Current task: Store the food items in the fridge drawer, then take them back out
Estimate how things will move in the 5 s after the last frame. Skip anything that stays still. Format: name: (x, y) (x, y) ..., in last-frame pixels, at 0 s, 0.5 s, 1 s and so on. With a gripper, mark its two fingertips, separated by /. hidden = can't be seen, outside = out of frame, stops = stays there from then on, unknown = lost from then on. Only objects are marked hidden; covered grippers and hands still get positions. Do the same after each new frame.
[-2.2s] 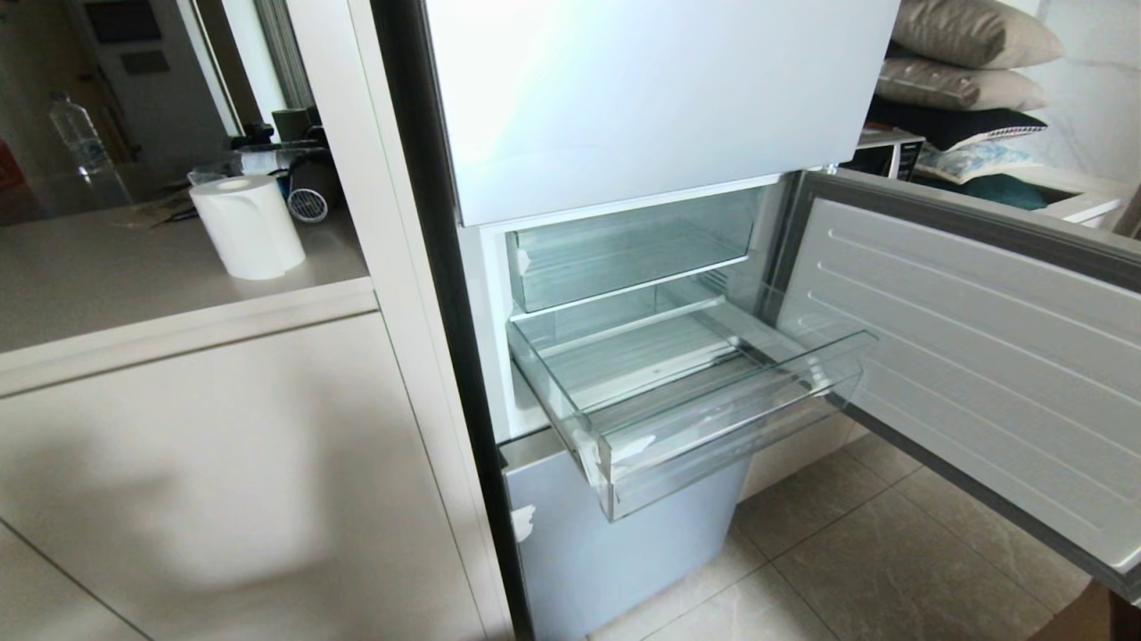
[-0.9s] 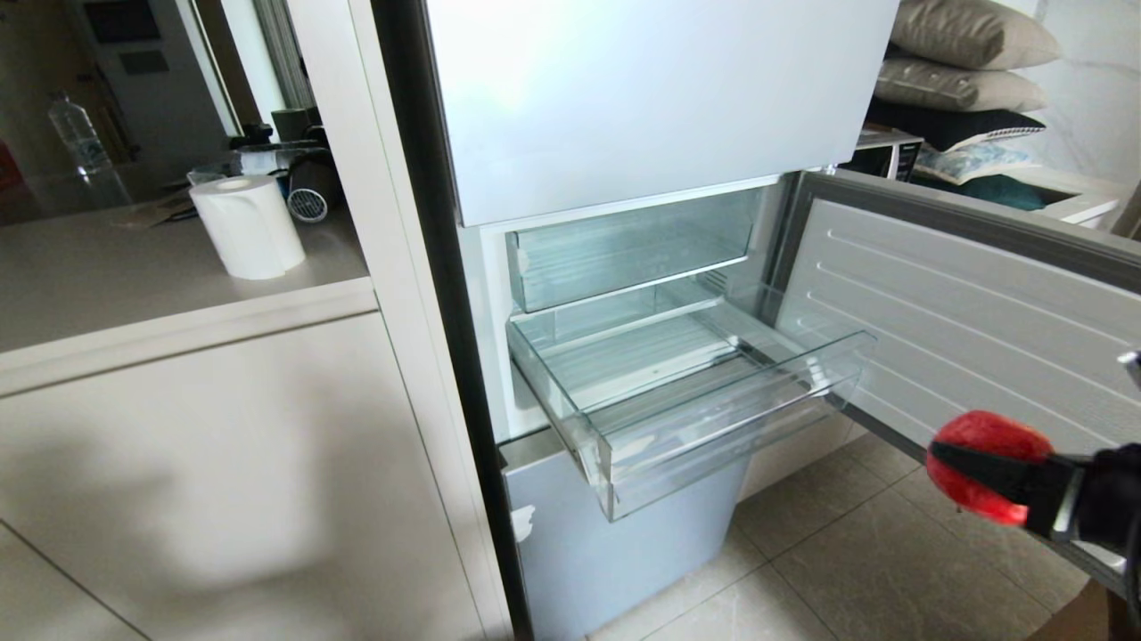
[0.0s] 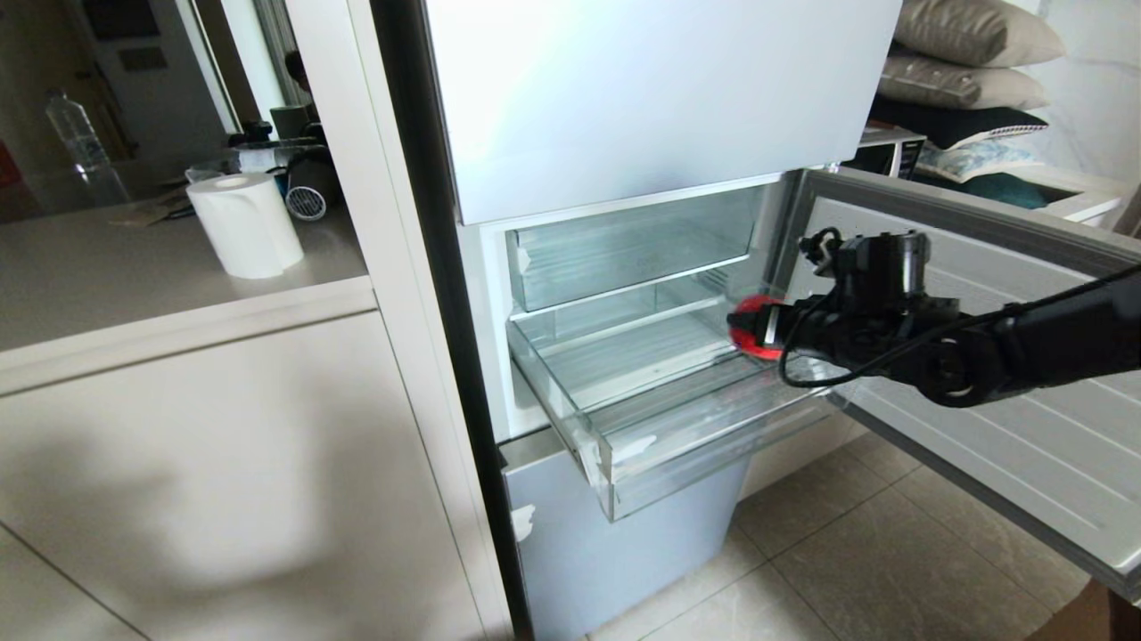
red round fruit: (761, 328) (728, 316) (716, 350) (748, 352) stops
robot's right gripper: (734, 312)/(779, 316) (705, 302)/(746, 306) (695, 305)/(740, 307) (695, 302)/(749, 305) (731, 281)/(752, 282) (846, 347)/(848, 347) (1026, 399)/(1028, 399) (1021, 281)/(1022, 282) outside outside outside

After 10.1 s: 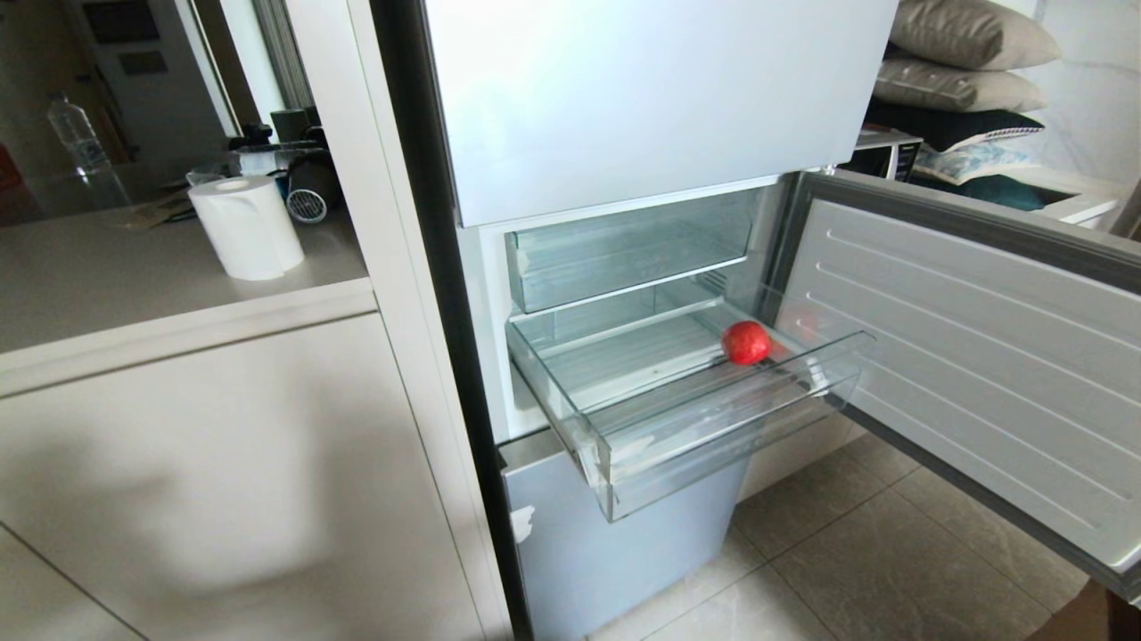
small orange pumpkin: hidden (1051, 512) (919, 437) (787, 361) (708, 320) (683, 325) (666, 333) (662, 348) (666, 376) stops
robot's right gripper: outside (969, 454)/(1037, 468) (812, 349)/(868, 353) (716, 314)/(770, 315) (679, 309)/(729, 309) (650, 303)/(697, 302) (638, 321)/(683, 319) (638, 337)/(682, 334) (635, 339)/(688, 336) (655, 299)/(686, 298) (709, 286)/(710, 286)

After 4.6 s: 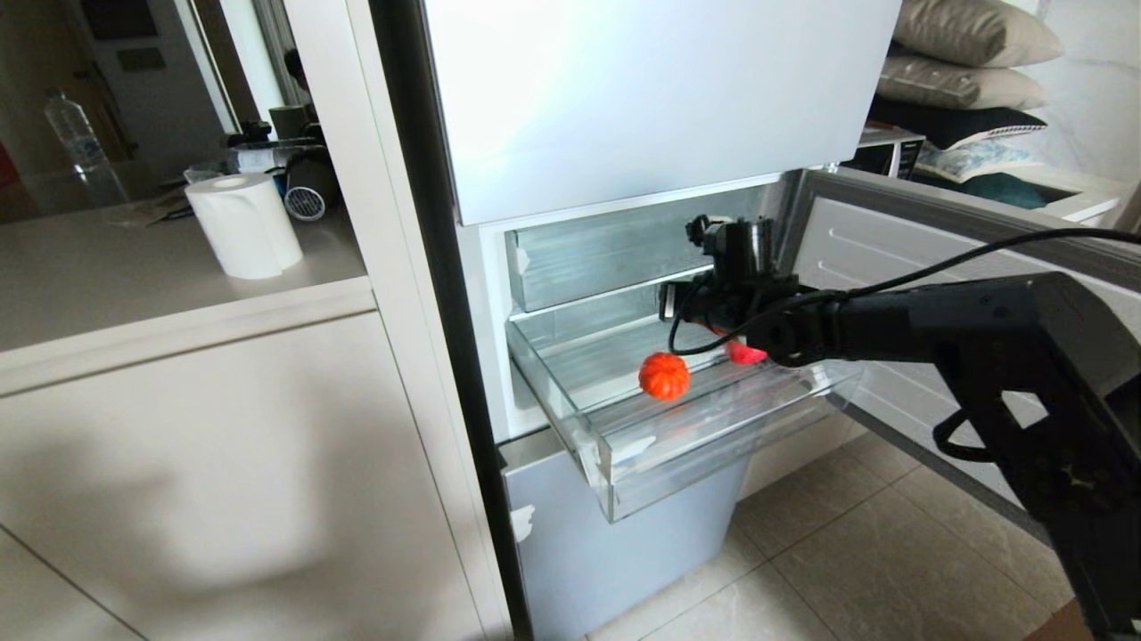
red round fruit: (747, 344) (747, 344) (747, 344) (747, 344) (719, 323) (684, 301) (671, 295) stops
small orange pumpkin: (663, 376) (663, 376) (663, 376) (663, 376) (640, 353) (609, 325) (598, 316) stops
clear plastic fridge drawer: (678, 381) (678, 381) (678, 381) (678, 381) (658, 362) (637, 339) (630, 330) stops
robot's right gripper: (665, 288)/(689, 288) (724, 296)/(725, 296) (788, 431)/(790, 431) (738, 448)/(740, 448) (683, 406)/(684, 406) (662, 385)/(664, 385) (651, 377)/(652, 377) (635, 353)/(636, 353) (625, 356)/(626, 356) (630, 336)/(631, 336) (645, 303)/(647, 303)

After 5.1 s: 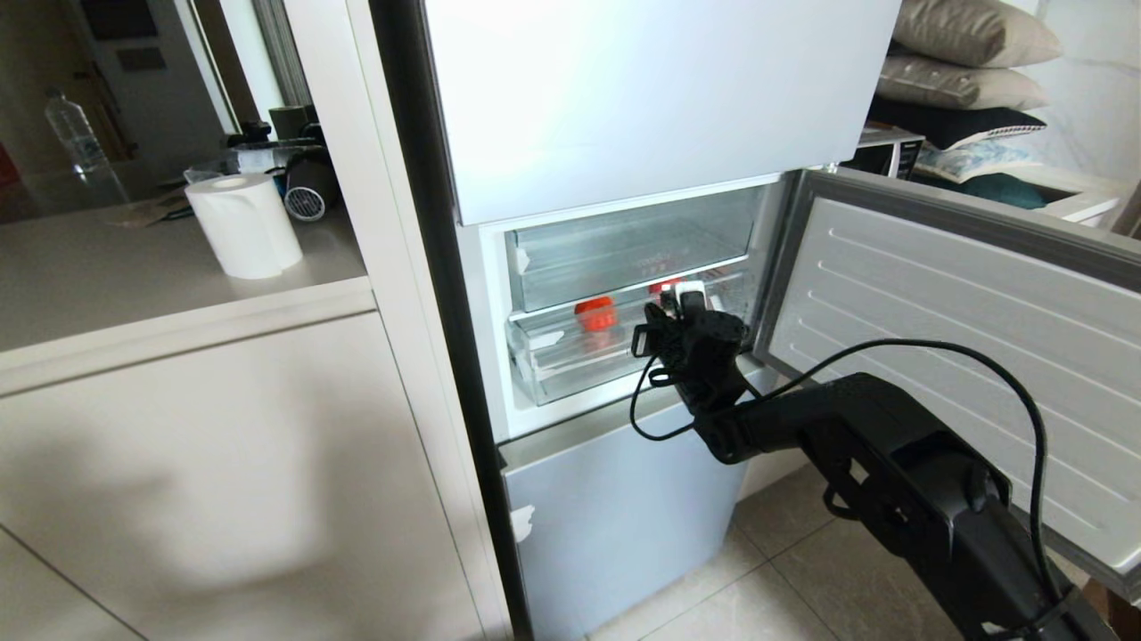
robot's left gripper: outside outside outside outside outside outside outside (127, 589)/(130, 591) (396, 461)/(398, 462) (532, 429)/(534, 430) (573, 422)/(576, 423)
robot's right gripper: (648, 301)/(650, 301) (658, 336)/(659, 336) (673, 411)/(675, 410) (980, 435)/(983, 435) outside outside outside stops

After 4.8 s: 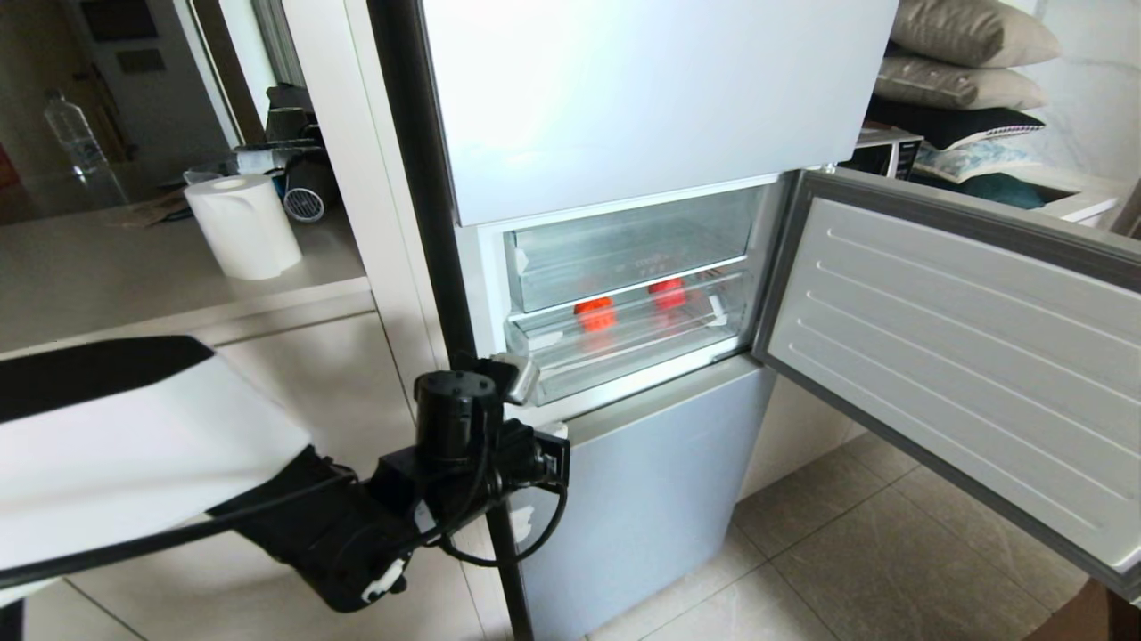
robot's left gripper: (562, 426)/(564, 427) (576, 402)/(579, 403) (573, 382)/(575, 382) (579, 382)/(581, 382) (574, 368)/(576, 369) (564, 359)/(566, 359) (564, 352)/(566, 352) (567, 353)/(569, 353) (574, 366)/(577, 367) (515, 315)/(518, 316) (234, 276)/(238, 276)

